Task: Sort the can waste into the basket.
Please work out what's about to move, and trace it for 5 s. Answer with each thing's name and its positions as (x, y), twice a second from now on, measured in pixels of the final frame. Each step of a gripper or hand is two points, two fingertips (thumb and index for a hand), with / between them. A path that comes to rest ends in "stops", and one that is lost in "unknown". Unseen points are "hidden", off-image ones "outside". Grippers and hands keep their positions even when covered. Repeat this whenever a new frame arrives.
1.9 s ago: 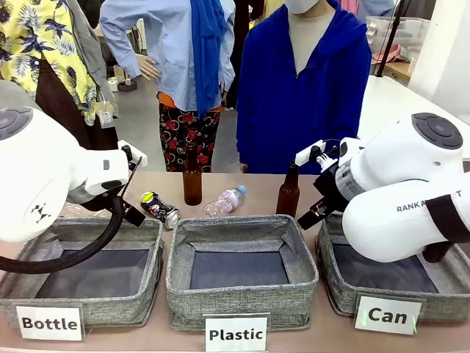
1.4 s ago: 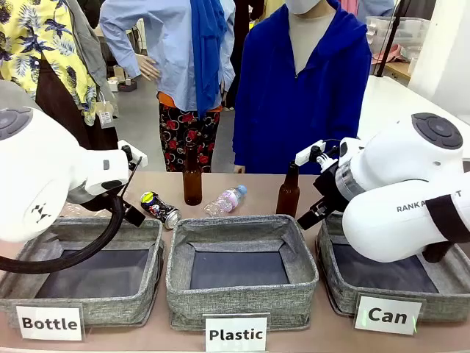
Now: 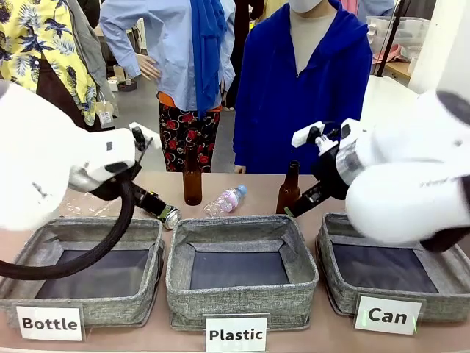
brown glass bottle: (288, 193) (288, 193) (288, 193) (288, 193) (288, 193) (288, 193) (288, 193) (290, 186) (288, 165) (245, 136) (163, 140)
hand on the left: (244, 172)/(240, 177) (244, 172)/(240, 177) (244, 172)/(240, 177) (244, 172)/(240, 177) (245, 172)/(241, 177) (248, 172)/(243, 176) (251, 172)/(246, 176) (257, 169)/(255, 174) (271, 155)/(271, 168) (252, 125)/(246, 146) (174, 119)/(161, 139)
hand on the right: outside outside outside outside outside outside outside (280, 185)/(283, 202) (283, 156)/(278, 177) (271, 133)/(261, 151) (247, 123)/(238, 137)
robot's left gripper: (164, 213)/(139, 197) (110, 186)/(111, 190) outside/(6, 199) outside/(5, 191) outside/(19, 170) outside (25, 157)/(18, 171) (91, 187)/(74, 182) (116, 191)/(95, 184) (120, 184)/(103, 175) (96, 169)/(101, 156)
robot's right gripper: (313, 195)/(288, 211) (333, 183)/(320, 172) (460, 176)/outside outside outside outside stops

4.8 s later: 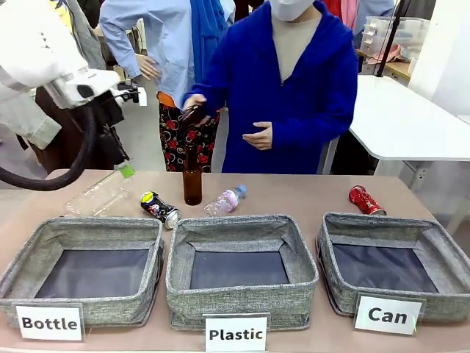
brown glass bottle: (191, 117) (139, 185) (124, 241) (127, 256) (128, 265) stops
small plastic bottle with pink label: (225, 201) (225, 201) (225, 201) (225, 201) (225, 201) (225, 201) (225, 201) (225, 201) (225, 201) (224, 201) (233, 208)
hand on the left: (204, 101)/(198, 124) (151, 160)/(132, 174) (148, 193)/(130, 201) (176, 161)/(164, 170) (206, 171)/(201, 175) outside outside (214, 171)/(211, 176) (226, 171)/(222, 176) (234, 171)/(229, 176) (234, 171)/(229, 176)
hand on the right: (253, 124)/(243, 136) (242, 123)/(233, 138) (237, 124)/(229, 140) (234, 126)/(226, 141) (228, 126)/(220, 140) (224, 127)/(217, 140) (225, 128)/(218, 141) (240, 138)/(233, 150) (247, 164)/(247, 177) (235, 179)/(236, 192) (239, 187)/(243, 202)
robot's left gripper: (131, 175)/(127, 161) outside outside outside outside (61, 183)/(96, 166) (121, 189)/(144, 167) (138, 197)/(157, 174) (149, 198)/(164, 174) (149, 207)/(163, 184) (147, 217)/(163, 197)

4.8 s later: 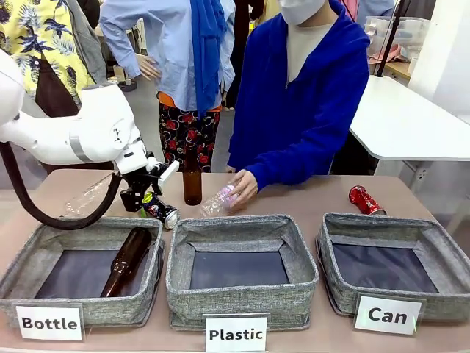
black crushed can: (160, 210) (160, 210) (149, 202) (138, 194) (127, 187) (105, 194) (99, 201) (222, 208) (379, 213) (411, 228) (415, 232)
small plastic bottle with pink label: (222, 201) (250, 220) (252, 235) (255, 249) (257, 264) stops
hand on the left: (234, 171)/(229, 176) (234, 171)/(229, 176) outside outside outside outside outside outside (208, 170)/(203, 173) outside (129, 190)/(110, 182)
hand on the right: (230, 182)/(228, 196) (253, 196)/(267, 212) outside outside outside outside outside outside outside outside outside
robot's left gripper: (145, 216)/(161, 195) (155, 213)/(164, 201) (155, 211)/(162, 202) (155, 211)/(161, 202) (122, 199)/(131, 191) (63, 217)/(77, 205) (81, 214)/(94, 203) (185, 238)/(199, 225) (360, 232)/(361, 218) (408, 246)/(403, 233) (409, 247)/(403, 235)

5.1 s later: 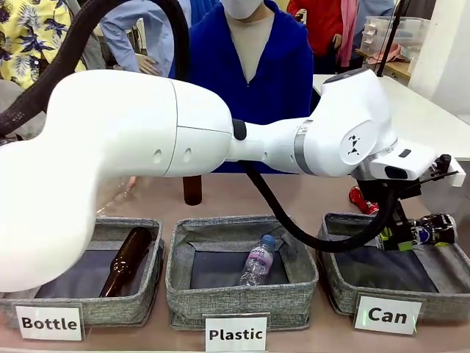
black crushed can: (416, 232) (394, 254) (381, 273) (379, 277) stops
small plastic bottle with pink label: (257, 264) (257, 264) (257, 264) (257, 264) (268, 259) (274, 261) (269, 262) stops
large clear plastic bottle: (101, 196) (118, 182) (143, 168) (197, 209) (225, 255) (227, 263) stops
hand on the left: (129, 190)/(110, 182) (140, 178)/(115, 179) (159, 162)/(137, 165) (199, 172)/(184, 194) (214, 231)/(199, 243) (215, 215)/(205, 220) (221, 179)/(215, 183) (214, 171)/(208, 175) (211, 172)/(205, 176) (214, 172)/(208, 176) (211, 177)/(200, 183)
robot's left gripper: (409, 247)/(404, 235) (409, 251)/(401, 230) (411, 249)/(400, 221) (412, 237)/(398, 213) (399, 230)/(383, 209) (401, 226)/(385, 206) (361, 189)/(336, 182) (260, 156)/(242, 167) (91, 153)/(92, 181) (44, 141)/(57, 174) (52, 140)/(63, 172)
robot's right gripper: outside outside outside outside outside outside outside outside (414, 216)/(419, 169) (406, 214)/(412, 168) (407, 213)/(413, 167)

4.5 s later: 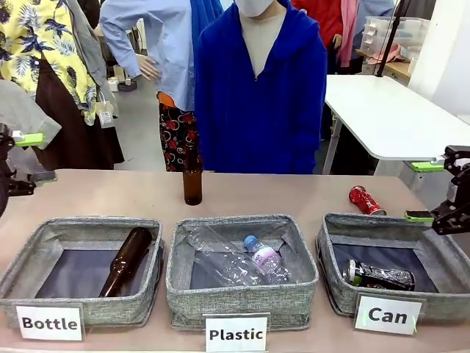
brown glass bottle: (192, 177) (193, 176) (193, 176) (187, 181) (150, 212) (114, 243) (94, 262) (97, 264) stops
hand on the left: (214, 172)/(208, 176) (211, 177)/(200, 183) (208, 182)/(192, 189) (199, 190)/(179, 197) (167, 212)/(142, 215) (135, 234)/(106, 234) (132, 224)/(107, 224) (173, 164)/(165, 173) (231, 171)/(227, 176) (222, 171)/(215, 176) (221, 172)/(215, 176)
robot's left gripper: (44, 141)/(57, 174) (52, 140)/(63, 172) (51, 139)/(62, 172) (51, 140)/(62, 173) (51, 140)/(62, 173) outside/(10, 144) outside outside (14, 144)/(33, 187) (69, 183)/(65, 216) (61, 178)/(61, 214)
robot's right gripper: (406, 214)/(412, 168) (407, 213)/(413, 167) (407, 213)/(413, 167) (390, 206)/(377, 169) (409, 196)/(375, 179) (413, 197)/(378, 183) (401, 188)/(368, 184) (392, 195)/(362, 193) (382, 204)/(353, 203) (379, 211)/(350, 209) (365, 213)/(359, 213)

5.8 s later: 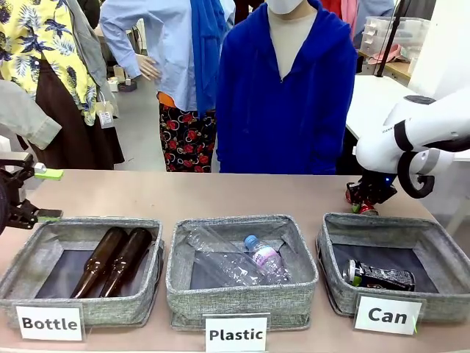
red crushed can: (361, 202) (364, 190) (383, 187) (403, 224) (407, 235) (410, 246) (412, 255) (409, 255) (406, 256) stops
robot's right gripper: (363, 211)/(355, 211) (363, 195)/(354, 194) (381, 194)/(373, 195) (406, 239)/(404, 241) (420, 242)/(422, 247) (416, 235)/(418, 246) (415, 229)/(419, 247) (411, 227)/(412, 243) (387, 206)/(379, 189) (362, 162)/(365, 123) (357, 158)/(364, 119)

